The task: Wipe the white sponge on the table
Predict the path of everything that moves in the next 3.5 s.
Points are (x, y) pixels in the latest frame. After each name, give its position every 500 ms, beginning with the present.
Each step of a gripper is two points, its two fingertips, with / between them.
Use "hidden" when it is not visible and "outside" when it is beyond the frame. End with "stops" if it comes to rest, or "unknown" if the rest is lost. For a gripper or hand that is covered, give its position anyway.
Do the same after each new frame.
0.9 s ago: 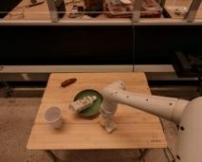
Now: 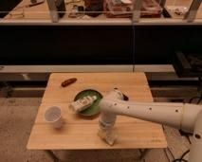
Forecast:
white sponge: (108, 138) (120, 135) (126, 132) (123, 123) (115, 120) (109, 125) (107, 128) (111, 138)
robot's right gripper: (104, 133)/(103, 134) (116, 130)/(115, 131) (122, 126)/(121, 127) (120, 118)/(119, 119) (112, 115)/(111, 116) (105, 121)/(104, 121) (104, 124)/(103, 125) (107, 132)/(106, 133)

